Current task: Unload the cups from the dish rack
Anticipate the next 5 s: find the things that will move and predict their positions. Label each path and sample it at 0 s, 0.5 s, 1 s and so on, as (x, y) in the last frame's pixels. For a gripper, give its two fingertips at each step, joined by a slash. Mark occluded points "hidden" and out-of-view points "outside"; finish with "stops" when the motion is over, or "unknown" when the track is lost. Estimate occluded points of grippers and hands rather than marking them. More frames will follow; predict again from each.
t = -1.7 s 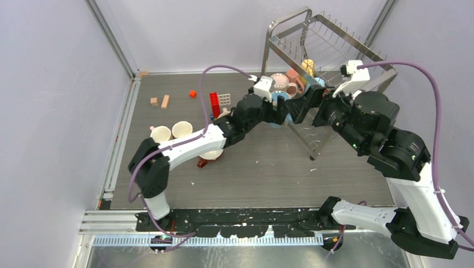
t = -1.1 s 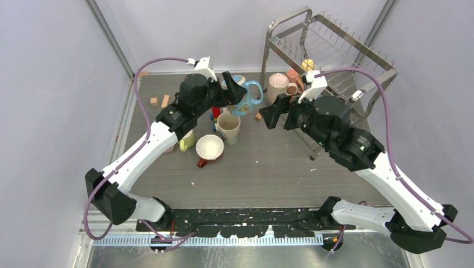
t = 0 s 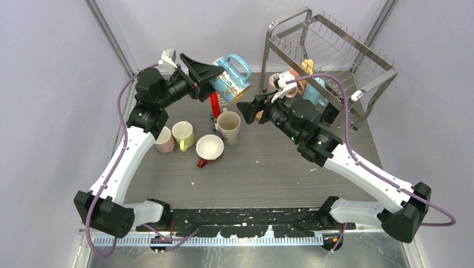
blue butterfly mug with yellow interior: (231, 79) (229, 78) (228, 78) (227, 80) (228, 81) (235, 84) (241, 92) (230, 109) (198, 137) (182, 156) (181, 162)
robot's left gripper: (220, 83)/(222, 69) (220, 81)/(220, 66) (222, 84)/(218, 68) (222, 89)/(216, 70) (222, 91)/(216, 73) (219, 91)/(217, 75) (208, 96)/(214, 84) (179, 86)/(190, 83) (172, 82)/(184, 80) (174, 88)/(188, 86) (176, 90)/(190, 88)
robot's right gripper: (239, 104)/(255, 96) (238, 91)/(251, 84) (234, 84)/(243, 79) (240, 80)/(241, 80) (241, 84)/(243, 83) (250, 85)/(252, 85) (258, 93)/(259, 93) (245, 109)/(247, 109) (208, 134)/(209, 133) (188, 154)/(189, 153) (189, 155)/(190, 153)

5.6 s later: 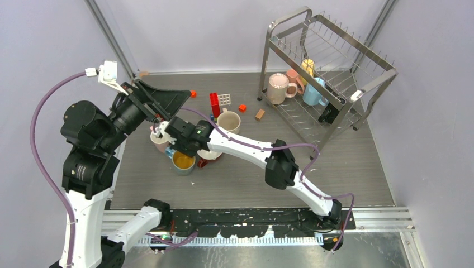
robot's left gripper: (176, 90)/(191, 88) (177, 91)/(192, 89) (179, 88)/(193, 86) (176, 79)/(188, 79) (180, 82)/(192, 81) (203, 93)/(219, 87) (248, 103)/(268, 104) (267, 93)/(287, 98) (269, 86)/(289, 91) stops
robot's right gripper: (188, 153)/(189, 151) (181, 150)/(183, 145) (178, 147)/(183, 140) (192, 132)/(203, 123) (228, 109)/(247, 101) (259, 100)/(287, 93) (269, 99)/(298, 92) (279, 98)/(308, 92) (282, 100)/(310, 92) (282, 102)/(310, 93) (280, 104)/(308, 95)

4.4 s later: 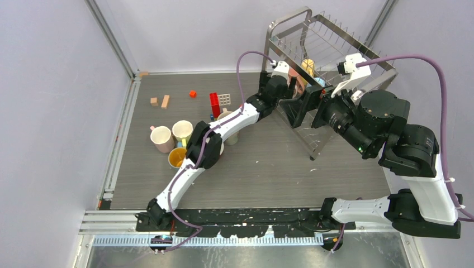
large pale pink mug with purple interior: (279, 88) (281, 89) (282, 91) (285, 93) (290, 95) (292, 95) (293, 95) (294, 94) stops
robot's left gripper: (269, 84)/(289, 88) (269, 85)/(288, 89) (271, 87)/(288, 91) (278, 92)/(294, 96) (282, 99)/(298, 103) (281, 98)/(302, 104) (283, 99)/(302, 106) (285, 97)/(301, 104) (285, 97)/(302, 105) (284, 99)/(301, 106) (285, 95)/(302, 101)

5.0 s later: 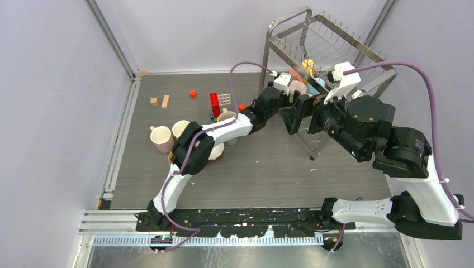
large pale pink mug with purple interior: (295, 91) (288, 98) (280, 110) (275, 129) (271, 141) (270, 141) (269, 140) (269, 140) (269, 141) (260, 148) (245, 152)
robot's left gripper: (284, 95)/(301, 101) (274, 102)/(291, 108) (267, 107)/(284, 111) (271, 123)/(271, 123) (270, 124)/(270, 124) (267, 124)/(269, 124) (261, 125)/(267, 126) (257, 131)/(264, 133) (258, 134)/(263, 135) (254, 137)/(255, 138) (233, 144)/(234, 144)
robot's right gripper: (281, 109)/(309, 101) (281, 110)/(309, 101) (280, 114)/(308, 106) (282, 120)/(309, 114) (282, 124)/(309, 118) (282, 125)/(309, 119) (283, 125)/(311, 119) (283, 126)/(311, 120) (285, 126)/(313, 120) (285, 126)/(313, 120) (281, 126)/(308, 120)

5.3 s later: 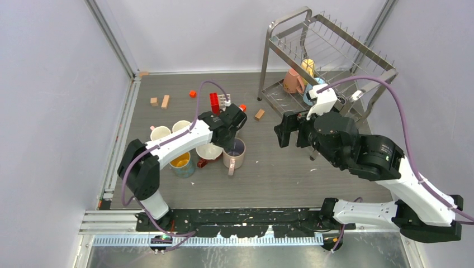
robot's left gripper: (225, 146)/(226, 146) (224, 141)/(231, 143) (227, 134)/(243, 138) (262, 119)/(279, 124) (293, 108)/(307, 115) (307, 111)/(319, 118) (317, 109)/(325, 116) (316, 116)/(323, 122) (320, 111)/(327, 117) (321, 115)/(328, 120) (324, 112)/(326, 114)
robot's right gripper: (276, 127)/(303, 121) (272, 129)/(299, 122) (273, 127)/(300, 121) (280, 115)/(307, 110) (299, 108)/(325, 103) (299, 112)/(324, 106) (302, 113)/(327, 107) (301, 115)/(327, 109) (301, 116)/(326, 109) (299, 117)/(324, 110) (296, 118)/(322, 110)

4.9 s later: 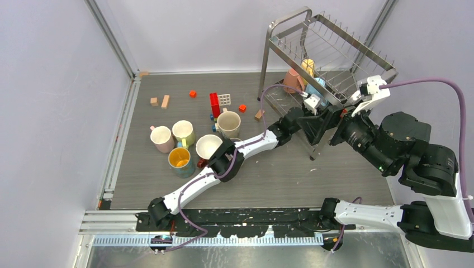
black mug: hidden (330, 113) (328, 113) (324, 114) (322, 115) (321, 115) (321, 115) (321, 116) (321, 116) (319, 116) (317, 116)
robot's left gripper: (324, 112)/(327, 114) (324, 114)/(325, 115) (320, 117)/(322, 119) (310, 122)/(312, 124) (306, 120)/(312, 126) (310, 118)/(313, 123) (310, 117)/(314, 122) (308, 123)/(311, 128) (309, 124)/(312, 129) (310, 125)/(311, 127) (304, 125)/(306, 128)

